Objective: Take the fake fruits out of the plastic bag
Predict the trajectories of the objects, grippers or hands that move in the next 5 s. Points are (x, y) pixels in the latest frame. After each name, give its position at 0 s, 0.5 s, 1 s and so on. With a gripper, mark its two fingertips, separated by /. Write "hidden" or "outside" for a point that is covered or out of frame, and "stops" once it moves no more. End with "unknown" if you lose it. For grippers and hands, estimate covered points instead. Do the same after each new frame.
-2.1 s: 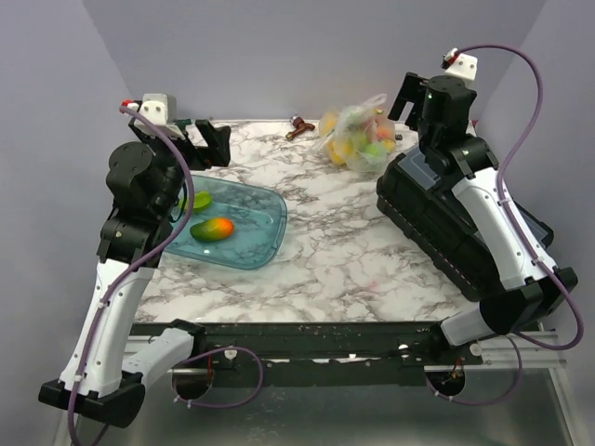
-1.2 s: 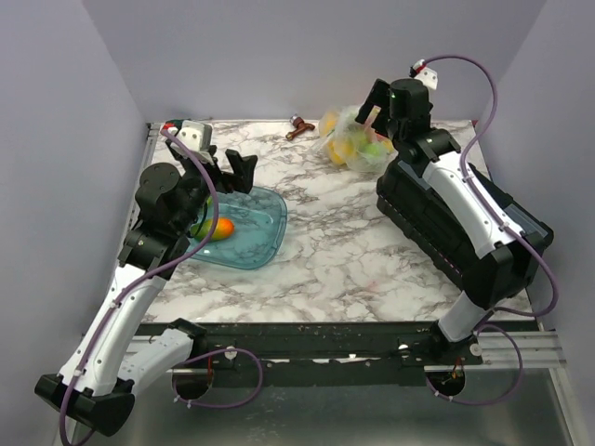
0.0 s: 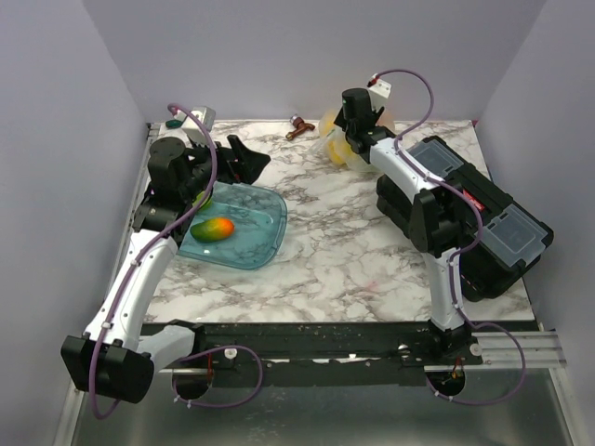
clear plastic bag of fake fruits: (357, 137) (354, 142) (351, 148) (335, 168) (324, 203) (333, 232) (336, 234) (336, 235) (338, 232) (340, 229) (343, 228)
robot's left gripper: (241, 151)/(268, 155) (244, 150)/(270, 154) (245, 150)/(272, 154) (253, 154)/(278, 156) (283, 167)/(304, 171) (312, 187)/(334, 199) (317, 202)/(337, 207) (303, 195)/(328, 200) (298, 189)/(328, 197) (311, 195)/(338, 207) (333, 213)/(357, 230)
robot's right gripper: (344, 116)/(359, 123) (345, 126)/(351, 129) (343, 137)/(343, 137) (335, 176)/(335, 176) (343, 218)/(343, 218) (361, 238)/(364, 238) (356, 221)/(371, 222) (329, 239)/(353, 238) (345, 233)/(353, 234) (359, 220)/(359, 220) (362, 214)/(362, 214)

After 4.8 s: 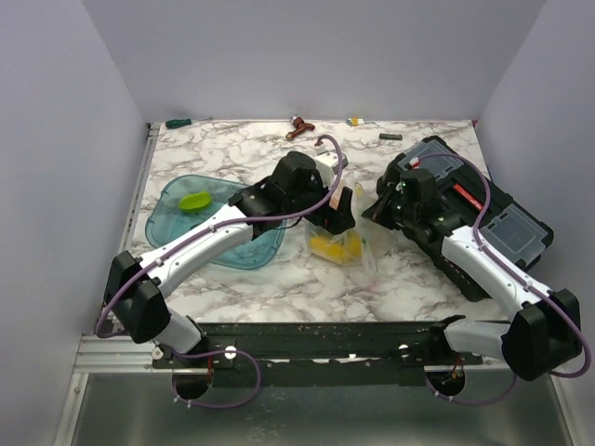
clear plastic bag of fake fruits: (343, 227) (344, 229) (345, 230) (346, 230) (346, 233) stops
robot's left gripper: (330, 208)/(354, 223) (329, 215)/(350, 230) (328, 219)/(341, 229) (332, 220)/(332, 220) (330, 208)/(339, 215) (328, 215)/(350, 233) (329, 213)/(353, 235) (325, 221)/(344, 240) (331, 229)/(333, 231) (323, 215)/(323, 215) (326, 216)/(326, 216)
robot's right gripper: (364, 215)/(364, 215) (358, 216)/(358, 216) (356, 218)/(356, 218) (368, 222)/(368, 222) (363, 221)/(378, 224) (357, 229)/(379, 232) (364, 230)/(364, 230) (351, 234)/(351, 234) (350, 235)/(350, 235) (378, 234)/(378, 234) (373, 227)/(393, 230)

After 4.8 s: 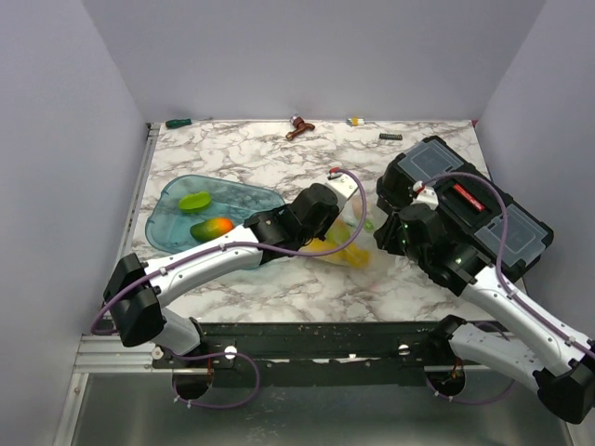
clear plastic bag of fake fruits: (343, 234) (342, 236) (341, 237) (341, 237) (339, 241) (338, 242) (338, 245) (338, 250) stops
robot's left gripper: (326, 215)/(326, 215) (325, 216)/(325, 216) (323, 215)/(323, 215) (320, 212)/(322, 214) (326, 211)/(339, 225) (326, 214)/(335, 223) (322, 213)/(322, 213) (315, 208)/(315, 208) (317, 212)/(317, 212) stops
robot's right gripper: (377, 232)/(387, 234) (348, 234)/(374, 230) (358, 240)/(388, 243) (377, 240)/(377, 240) (366, 240)/(366, 240) (364, 241)/(364, 241) (381, 242)/(381, 242) (383, 233)/(407, 236) (333, 233)/(365, 224) (380, 227)/(394, 230) (389, 230)/(389, 230)

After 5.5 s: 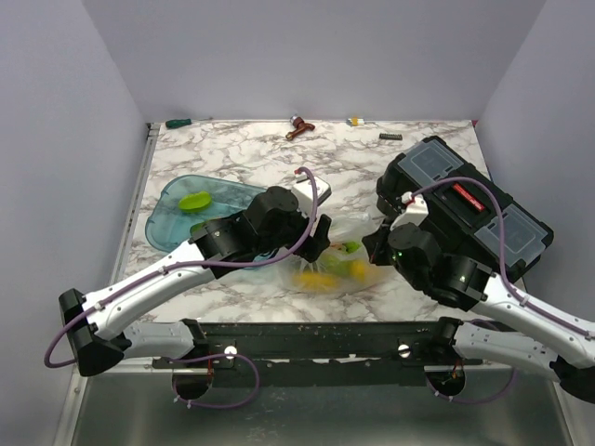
clear plastic bag of fake fruits: (335, 255) (332, 254) (330, 254) (328, 255) (329, 253) (331, 253) (332, 253) (332, 253) (331, 253) (335, 234) (342, 218)
robot's left gripper: (309, 227)/(329, 243) (333, 202)/(356, 223) (356, 200)/(372, 214) (344, 225)/(354, 233) (327, 212)/(327, 212) (323, 216)/(323, 216) (323, 213)/(323, 213) (324, 215)/(324, 215) (318, 214)/(318, 214) (308, 189)/(308, 189) (318, 142)/(318, 142)
robot's right gripper: (366, 238)/(366, 238) (357, 236)/(357, 236) (361, 245)/(361, 245) (349, 246)/(349, 246) (356, 238)/(356, 238) (341, 233)/(375, 221) (313, 250)/(333, 219) (309, 256)/(324, 224) (339, 209)/(339, 209) (389, 159)/(389, 159) (409, 158)/(409, 158)

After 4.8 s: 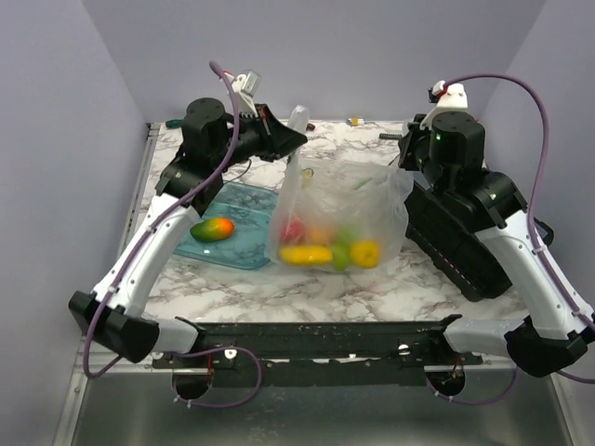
clear plastic bag of fake fruits: (338, 215) (347, 224) (343, 231) (339, 235) (340, 236) (342, 237) (346, 240) (343, 242) (335, 241) (335, 237) (336, 234)
robot's left gripper: (306, 137)/(306, 137) (340, 154)/(340, 154) (355, 138)/(358, 138) (286, 184)/(309, 191) (292, 242)/(316, 239) (314, 249)/(337, 227) (318, 254)/(326, 247) (321, 244)/(321, 244) (304, 230)/(304, 230) (311, 227)/(311, 227) (322, 205)/(322, 205)
robot's right gripper: (404, 141)/(404, 141) (404, 193)/(404, 193) (387, 215)/(388, 214) (360, 246)/(373, 236) (359, 244)/(377, 231) (369, 239)/(390, 227) (374, 218)/(397, 209) (331, 240)/(340, 231) (357, 291)/(362, 288) (355, 294)/(370, 291) (345, 254)/(352, 251)

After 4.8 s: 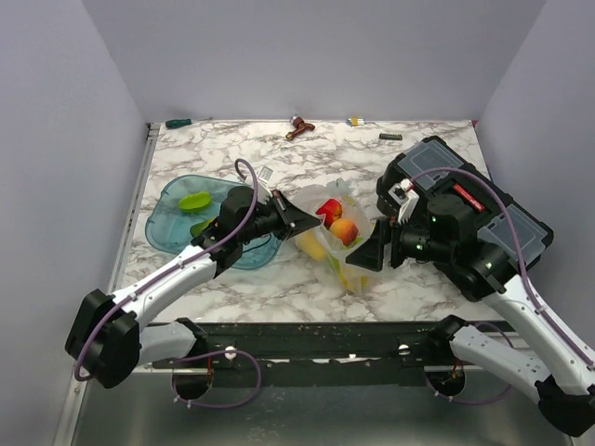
clear plastic bag of fake fruits: (335, 234) (338, 234) (341, 234) (344, 234) (345, 237) (345, 238) (344, 241) (344, 245) (344, 244) (340, 232) (341, 231)
robot's left gripper: (319, 220)/(319, 220) (329, 193)/(329, 193) (331, 196)/(331, 196) (323, 202)/(323, 202) (318, 208)/(319, 207) (311, 209)/(315, 207) (295, 237)/(308, 239) (314, 252)/(328, 252) (321, 254)/(322, 254) (322, 268)/(322, 268) (322, 266)/(323, 266)
robot's right gripper: (347, 258)/(361, 253) (345, 251)/(348, 250) (317, 309)/(328, 300) (318, 292)/(346, 271) (315, 293)/(330, 280) (306, 296)/(321, 285) (317, 239)/(348, 226) (329, 210)/(358, 198) (312, 204)/(337, 189) (328, 156)/(329, 155) (323, 167)/(347, 162)

